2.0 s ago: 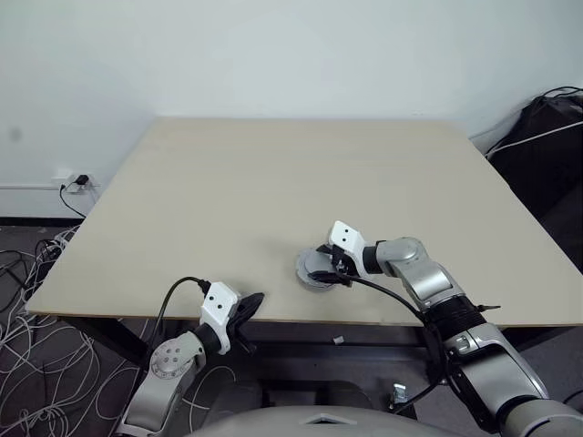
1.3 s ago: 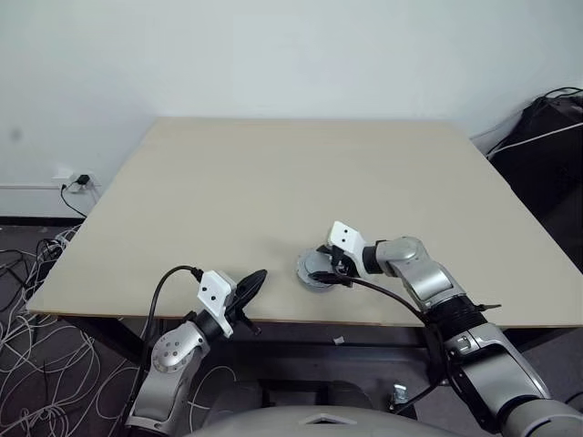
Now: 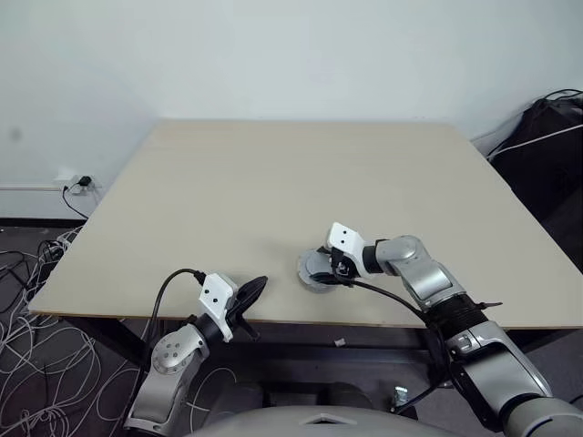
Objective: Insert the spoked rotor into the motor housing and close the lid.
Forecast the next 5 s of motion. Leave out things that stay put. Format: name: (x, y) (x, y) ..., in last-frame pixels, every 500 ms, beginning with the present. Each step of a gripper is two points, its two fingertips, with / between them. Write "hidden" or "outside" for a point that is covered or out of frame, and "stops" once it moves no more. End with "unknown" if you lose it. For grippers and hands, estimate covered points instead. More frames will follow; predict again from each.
left gripper: (265, 276)/(268, 278) (265, 277)/(267, 279) (265, 277)/(268, 279) (268, 266)/(271, 268) (280, 245)/(281, 247) (303, 245)/(304, 248) (306, 257)/(307, 260) (309, 258)/(309, 261) (311, 259)/(311, 262) stops
right gripper: (310, 277)/(317, 250) (311, 277)/(319, 251) (312, 277)/(320, 252) (313, 278)/(320, 252) (311, 279)/(320, 253) (311, 279)/(319, 253) (310, 279)/(319, 253) (310, 281)/(320, 253) (309, 283)/(321, 253) (319, 274)/(338, 250) (330, 266)/(360, 267)

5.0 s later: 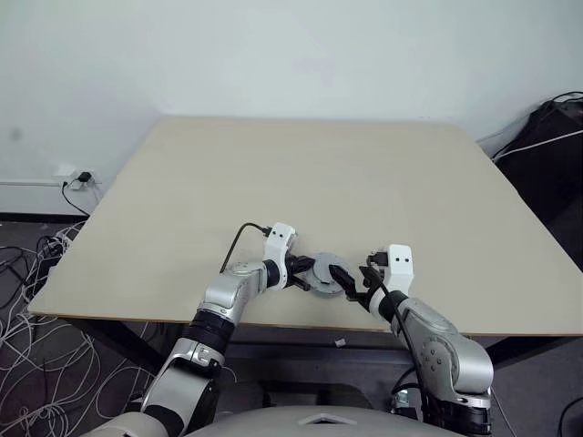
grey round motor housing: (326, 275) (324, 275) (323, 275) (319, 276) (317, 276) (317, 275) (315, 273) (313, 270) (309, 259) (303, 243) (288, 247)
grey round lid: (327, 269) (325, 269) (323, 269) (319, 269) (317, 269) (317, 269) (315, 267) (313, 263) (308, 253) (302, 237) (287, 241)
left gripper: (315, 259)/(314, 263) (313, 259)/(312, 263) (312, 258)/(311, 263) (308, 257)/(307, 262) (305, 257)/(304, 261) (304, 256)/(303, 260) (303, 256)/(302, 261) (298, 253)/(297, 257) (274, 241)/(273, 245) (246, 251)/(246, 259) (252, 252)/(253, 267)
right gripper: (330, 266)/(360, 267) (332, 270)/(338, 275) (322, 267)/(327, 276) (320, 267)/(327, 279) (317, 268)/(327, 287) (312, 270)/(323, 292) (317, 273)/(325, 290) (320, 274)/(326, 286) (318, 263)/(323, 276) (312, 248)/(317, 260) (299, 252)/(304, 265)

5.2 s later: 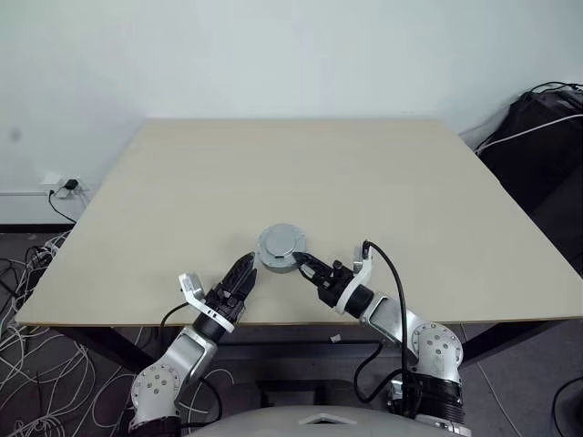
grey round motor housing: (281, 249) (275, 256) (268, 263) (265, 264) (250, 256) (226, 243) (221, 228) (223, 220) (223, 220) (224, 223) (224, 226)
grey round lid: (281, 242) (273, 250) (266, 258) (264, 258) (249, 251) (225, 238) (220, 223) (222, 216) (222, 216) (223, 218) (223, 221)
left gripper: (254, 252)/(256, 269) (258, 252)/(259, 267) (261, 252)/(259, 267) (259, 250)/(258, 263) (244, 245)/(243, 255) (220, 232)/(221, 241) (216, 217)/(217, 226) (219, 208)/(219, 218) (220, 207)/(221, 217) (219, 228)/(228, 237) (217, 253)/(236, 261)
right gripper: (293, 253)/(299, 267) (285, 260)/(292, 275) (280, 267)/(287, 281) (284, 262)/(291, 273) (296, 259)/(311, 260) (304, 270)/(333, 254) (302, 280)/(332, 257) (304, 282)/(334, 259) (303, 284)/(333, 262) (304, 281)/(335, 260) (307, 277)/(338, 257)

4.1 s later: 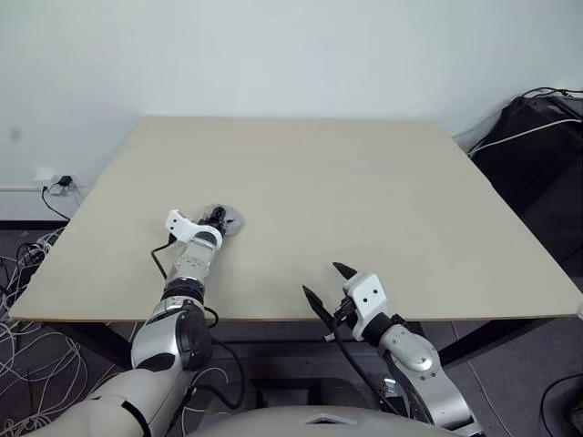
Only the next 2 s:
left gripper: (220, 208)/(221, 218) (218, 233)/(230, 242) (217, 258)/(238, 266) (213, 269)/(246, 280) (199, 264)/(238, 274)
right gripper: (302, 285)/(332, 262) (305, 280)/(335, 259) (307, 276)/(338, 256) (317, 265)/(352, 249) (321, 282)/(354, 265)

